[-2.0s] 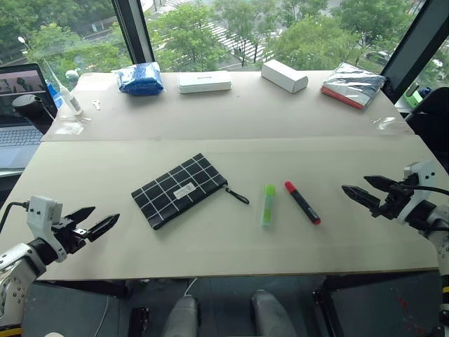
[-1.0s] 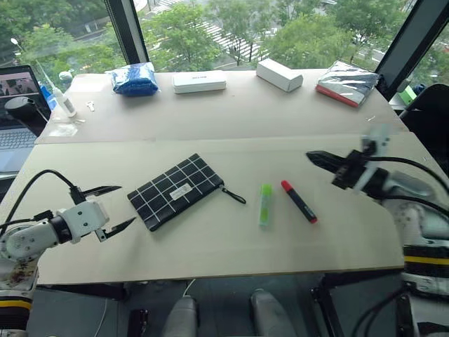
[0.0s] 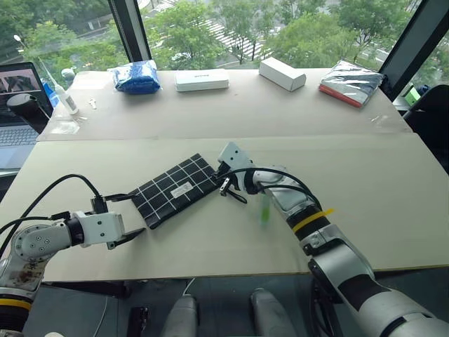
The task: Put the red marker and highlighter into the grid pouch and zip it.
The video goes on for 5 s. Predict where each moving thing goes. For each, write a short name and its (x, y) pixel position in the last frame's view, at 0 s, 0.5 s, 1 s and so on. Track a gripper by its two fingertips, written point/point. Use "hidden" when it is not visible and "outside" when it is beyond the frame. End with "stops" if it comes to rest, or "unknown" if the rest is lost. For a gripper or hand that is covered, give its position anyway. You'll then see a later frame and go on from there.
black grid pouch: (179, 191) (179, 191) (179, 191) (179, 191) (180, 185) (184, 181) (183, 179) (185, 177) (189, 179) (187, 175) (196, 173)
left gripper: (138, 195)/(146, 228) (151, 193)/(159, 225) (163, 201)/(166, 218) (175, 211)/(173, 213) (178, 201)/(177, 205) (182, 195)/(180, 198) (182, 192)/(181, 196) (184, 192)/(183, 195) (185, 189)/(184, 192) (185, 186)/(184, 190) (187, 183)/(186, 187)
right gripper: (210, 177)/(213, 175) (211, 180)/(214, 178) (211, 180)/(214, 178) (212, 181)/(215, 178) (231, 145)/(241, 136) (227, 172)/(237, 164) (228, 171)/(230, 168) (217, 173)/(220, 171) (194, 197)/(196, 194) (191, 192)/(203, 175) (260, 173)/(276, 152)

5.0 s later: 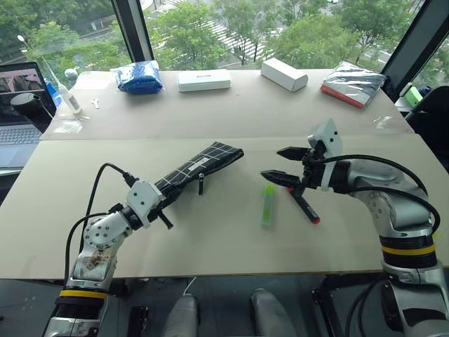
black grid pouch: (196, 173) (200, 172) (202, 174) (202, 176) (201, 178) stops
red and black marker: (303, 203) (303, 203) (303, 203) (307, 195) (311, 186) (265, 162) (258, 167) (239, 168) hidden hidden hidden
left gripper: (187, 183)/(186, 187) (189, 180)/(188, 185) (192, 185)/(190, 190) (190, 186)/(189, 190) (189, 187)/(188, 192) (189, 189)/(188, 193) (191, 189)/(190, 194) stops
right gripper: (260, 173)/(276, 152) (304, 190)/(328, 177) (297, 204)/(320, 192) (299, 200)/(314, 192) (307, 188)/(312, 185) (266, 165)/(268, 159) (258, 169)/(260, 162) (233, 172)/(235, 165) (212, 180)/(214, 173) (231, 189)/(238, 182) (250, 198)/(262, 192)

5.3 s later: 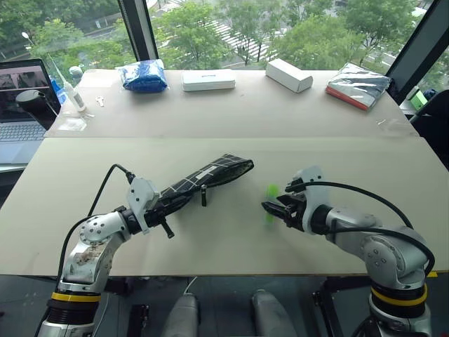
green highlighter: (268, 205) (268, 205) (268, 205) (267, 202) (270, 169) (263, 175) (258, 172) (246, 173) (231, 178) hidden hidden
right gripper: (262, 203)/(276, 197) (262, 206)/(277, 200) (259, 209)/(275, 203) (263, 207)/(272, 200) (268, 176)/(275, 165) (265, 182)/(268, 168) (261, 178)/(262, 165) (245, 179)/(246, 166) (223, 183)/(223, 169) (224, 174)/(230, 156) (237, 189)/(242, 171)

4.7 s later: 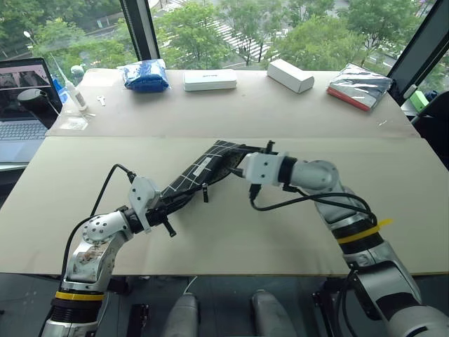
black grid pouch: (203, 173) (207, 179) (208, 180) (209, 181) (210, 182) (213, 181) (222, 181) (242, 189) (253, 198) (248, 202) (247, 202)
left gripper: (195, 190)/(194, 194) (195, 189)/(194, 193) (196, 189)/(195, 193) (197, 189)/(195, 193) (197, 190)/(196, 194) (199, 191)/(197, 195) (207, 194)/(206, 197) (223, 198)/(220, 201) (229, 202)/(227, 207) (221, 196)/(222, 212) (215, 184)/(222, 208)
right gripper: (227, 168)/(236, 147) (228, 201)/(234, 186) (217, 210)/(223, 200) (216, 199)/(220, 193) (216, 190)/(219, 186) (242, 194)/(247, 184) (267, 206)/(274, 193) (316, 215)/(324, 201) (321, 205)/(330, 191) (318, 203)/(327, 190) (316, 205)/(324, 192)

